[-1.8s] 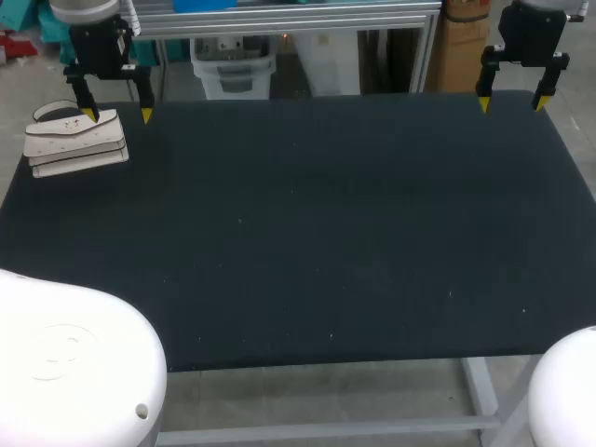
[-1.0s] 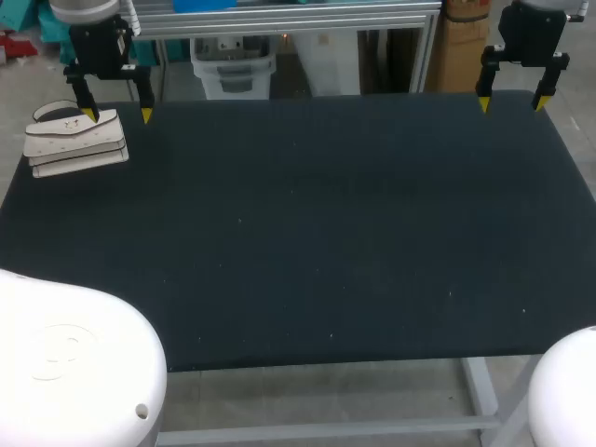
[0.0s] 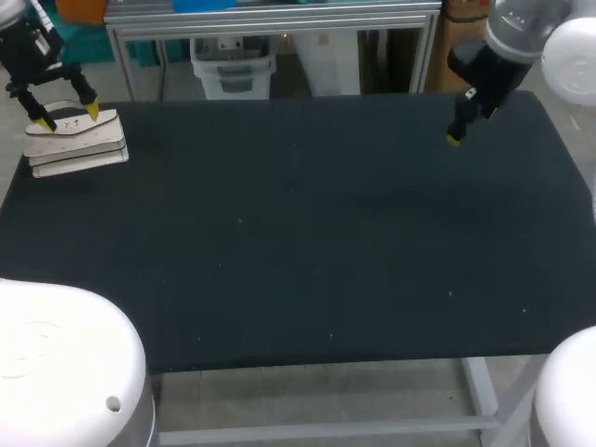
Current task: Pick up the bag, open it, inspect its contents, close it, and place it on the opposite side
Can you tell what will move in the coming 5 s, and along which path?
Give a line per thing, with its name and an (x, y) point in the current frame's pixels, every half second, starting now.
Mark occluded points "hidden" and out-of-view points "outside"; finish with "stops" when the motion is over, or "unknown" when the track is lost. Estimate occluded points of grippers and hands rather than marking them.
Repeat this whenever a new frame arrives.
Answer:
cream handbag: (75, 141) (75, 141) (75, 141) (75, 141) (75, 141) (75, 141) (76, 141) (86, 144) (113, 153) (139, 163) (164, 175)
robot's left gripper: (71, 117) (58, 119) (55, 122) (43, 128) (22, 131) (19, 140) (29, 141) (37, 145) (67, 151) (93, 153) (120, 161)
robot's right gripper: (472, 125) (456, 142) (457, 147) (440, 160) (433, 174) (427, 182) (425, 187) (424, 191) (423, 193) (421, 196) (418, 198)

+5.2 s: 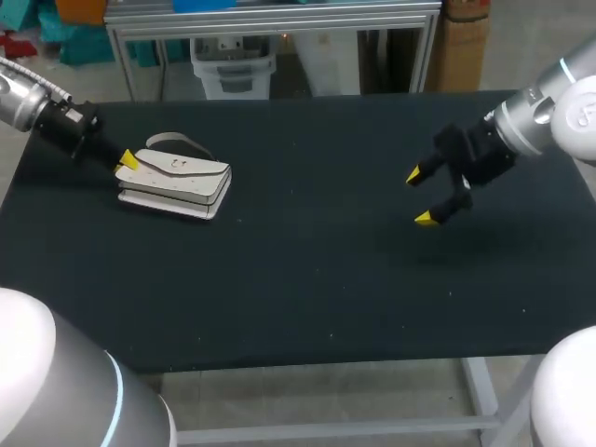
cream handbag: (174, 180) (188, 181) (206, 189) (206, 190) (206, 190) (208, 190) (209, 191) (217, 194) (247, 203) (275, 209) (284, 209)
robot's left gripper: (129, 166) (144, 161) (160, 172) (128, 160) (131, 159) (149, 170) (155, 182) (165, 196) (195, 211) (230, 215) (247, 219)

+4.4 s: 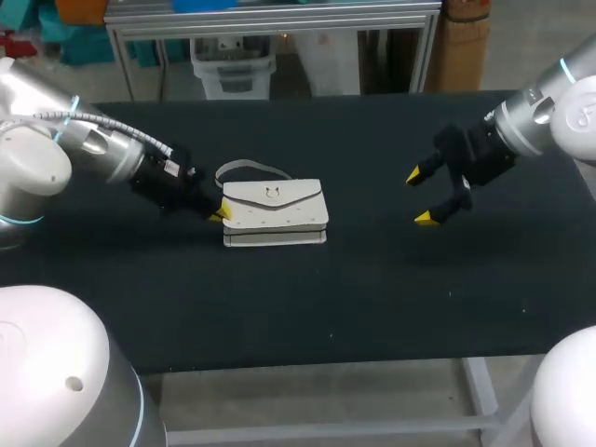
cream handbag: (274, 209) (282, 209) (291, 210) (299, 210) stops
robot's left gripper: (223, 213) (246, 219) (249, 222) (215, 209) (188, 183) (187, 176) (198, 171) (206, 177) (210, 179) (215, 186) (218, 190)
robot's right gripper: (418, 198) (418, 198) (418, 198) (418, 197) (399, 184) (388, 188) (367, 191) (358, 203) (345, 210) (342, 209) (337, 203)

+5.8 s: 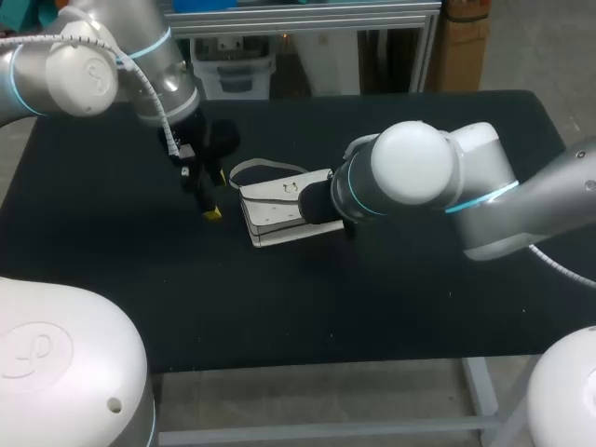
robot's left gripper: (217, 194) (225, 190) (226, 194) (224, 194) (238, 194) (241, 203) (233, 200) (252, 199) (265, 201) (270, 201) (271, 193)
robot's right gripper: (331, 204) (328, 211) (318, 222) stops

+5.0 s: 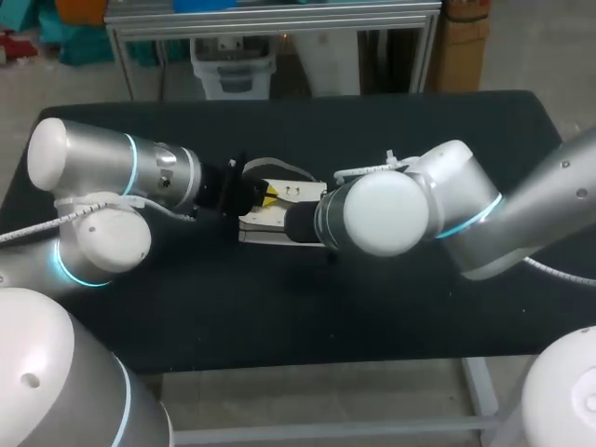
cream handbag: (290, 209) (287, 209) (287, 210) (288, 210) (288, 210) (288, 208) (288, 207) (287, 205) (284, 200) (285, 193) (284, 190)
robot's left gripper: (271, 193) (265, 176) (261, 171) (260, 179) (266, 176) (268, 170) (270, 168) (269, 166) (267, 160) (262, 149) (260, 147)
robot's right gripper: (322, 222) (321, 222) (322, 223) (322, 223) (322, 223) (322, 223) (322, 223) (320, 222) (324, 202) (333, 191) (339, 182)

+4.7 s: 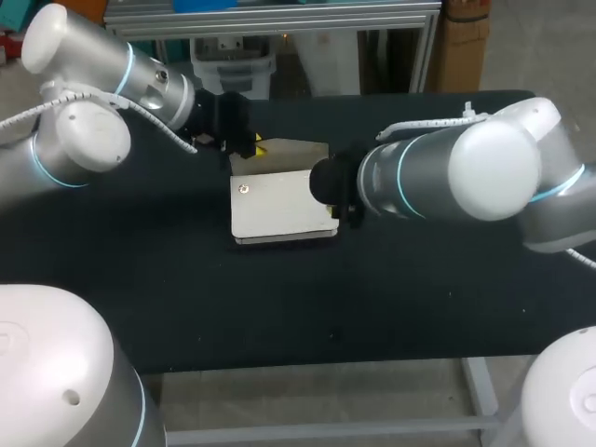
cream handbag: (284, 191) (284, 190) (292, 174) (295, 178) (297, 181) (297, 183) (296, 184) (295, 186) (293, 188) stops
robot's left gripper: (260, 147) (260, 146) (268, 126) (275, 130) (274, 135) (272, 137) (271, 137) (269, 134) (267, 134) (268, 138) (266, 139)
robot's right gripper: (335, 183) (340, 185) (339, 177) (337, 175) (336, 168) (322, 161) (319, 159) (314, 171) (315, 187) (317, 189) (311, 184)

